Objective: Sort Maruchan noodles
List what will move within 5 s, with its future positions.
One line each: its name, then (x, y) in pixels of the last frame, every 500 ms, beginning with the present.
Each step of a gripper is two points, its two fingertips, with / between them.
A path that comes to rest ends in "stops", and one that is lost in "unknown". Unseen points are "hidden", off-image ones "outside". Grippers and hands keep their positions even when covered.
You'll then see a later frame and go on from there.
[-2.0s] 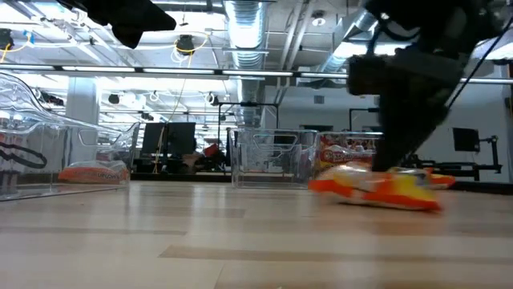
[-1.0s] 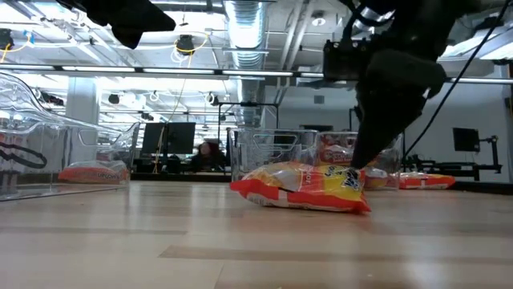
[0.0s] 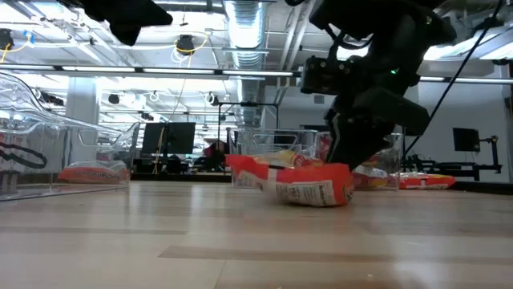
orange and yellow ramen packet: (293, 179) (266, 67) (263, 107) (267, 148) (269, 173) (269, 173) (269, 173) (269, 173) (269, 173) (269, 173) (265, 173)
robot's left gripper: (171, 18)/(171, 18) (149, 0)/(149, 0) (149, 0)/(149, 0) (149, 2)/(149, 2) (151, 5)/(151, 5) stops
robot's right gripper: (341, 198)/(339, 197) (299, 80)/(299, 81) (281, 102)/(283, 102) (283, 97)/(294, 99) (378, 109)/(394, 106) (397, 147)/(415, 142) (415, 163)/(425, 161) (409, 168)/(409, 168) (390, 144)/(390, 144) (414, 142)/(414, 142) (392, 146)/(392, 146)

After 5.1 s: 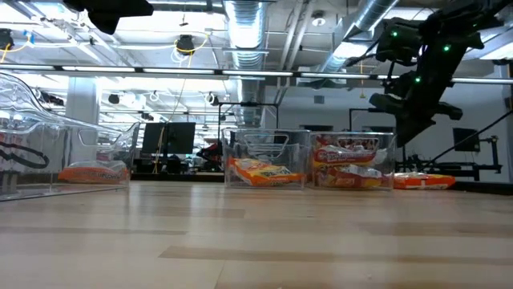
orange and yellow ramen packet: (422, 181) (422, 181) (422, 181) (422, 171) (425, 162) (427, 162) (421, 173) (416, 184) stops
robot's right gripper: (395, 145)/(396, 145) (411, 160)/(412, 160) (418, 171)/(419, 171) (430, 189)/(430, 189) (438, 195)/(438, 195) (446, 200)/(447, 200) (434, 200)/(434, 200) (408, 166)/(408, 167) (419, 148)/(423, 149) (390, 171)/(404, 165) (402, 193)/(415, 175)

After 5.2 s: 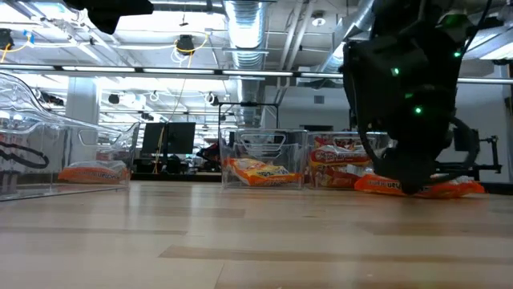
orange and yellow ramen packet: (419, 185) (415, 154) (267, 61) (262, 114) (266, 144) (266, 150) stops
robot's left gripper: (153, 6)/(153, 6) (153, 6)/(153, 6) (153, 5)/(153, 5) (153, 6)/(153, 6) (152, 9)/(152, 9) (152, 10)/(152, 10) (164, 59)/(165, 59) (123, 120)/(133, 120) (117, 152)/(129, 154) (111, 166)/(124, 167) (120, 165)/(120, 166)
robot's right gripper: (409, 196)/(417, 181) (413, 144)/(413, 144) (271, 39)/(272, 40) (252, 97)/(255, 98) (271, 98)/(283, 99) (323, 83)/(334, 88) (325, 82)/(335, 91) (318, 103)/(329, 110) stops

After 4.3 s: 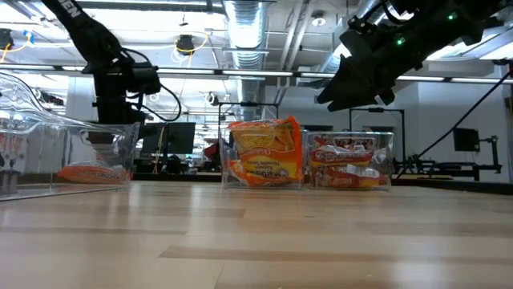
orange and yellow ramen packet: (94, 173) (96, 173) (98, 173) (99, 173) (98, 173) (91, 168) (125, 150) (185, 120) (237, 110) (271, 121) (277, 141)
robot's left gripper: (113, 163)/(126, 164) (114, 167)/(116, 167) (130, 149)/(131, 149) (118, 159)/(128, 161) (115, 174)/(128, 178) (111, 180)/(111, 180) (151, 142)/(151, 142) (203, 108)/(203, 108) (239, 81)/(239, 81) (276, 92)/(278, 91) (269, 65)/(274, 55)

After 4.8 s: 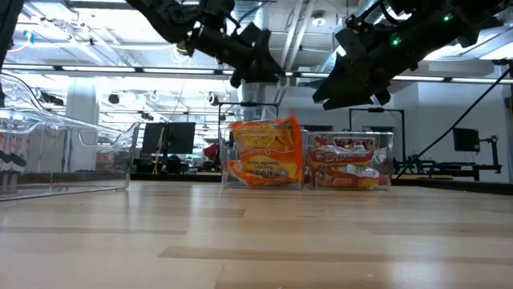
orange and white ramen packet: hidden hidden hidden hidden hidden hidden (441, 149) (119, 18) (67, 40) (37, 81) (43, 152)
robot's left gripper: (274, 80)/(279, 75) (245, 37)/(244, 20) outside outside outside outside outside outside outside outside outside
robot's right gripper: (313, 99)/(324, 107) (313, 98)/(323, 106) (335, 29)/(334, 60) outside outside outside (383, 122)/(383, 122) outside (101, 4)/(101, 4) (63, 33)/(69, 39) (119, 64)/(133, 77)

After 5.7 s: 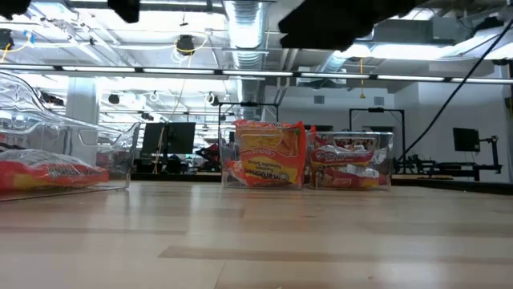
orange and yellow ramen packet: hidden hidden hidden hidden (80, 208) (105, 205) (105, 205) (106, 205) (124, 204) (176, 191) (197, 185)
robot's left gripper: outside outside outside outside (96, 159)/(95, 159) (215, 161)/(215, 161) (188, 109)/(187, 108) (184, 128)/(151, 111) (181, 186)/(141, 179) (180, 185)/(179, 185) (207, 53)/(207, 53)
robot's right gripper: (275, 32)/(278, 48) (282, 26)/(285, 40) (277, 29)/(282, 43) (276, 33)/(281, 46) (276, 31)/(281, 44) (276, 31)/(281, 44) (278, 34)/(283, 47) stops

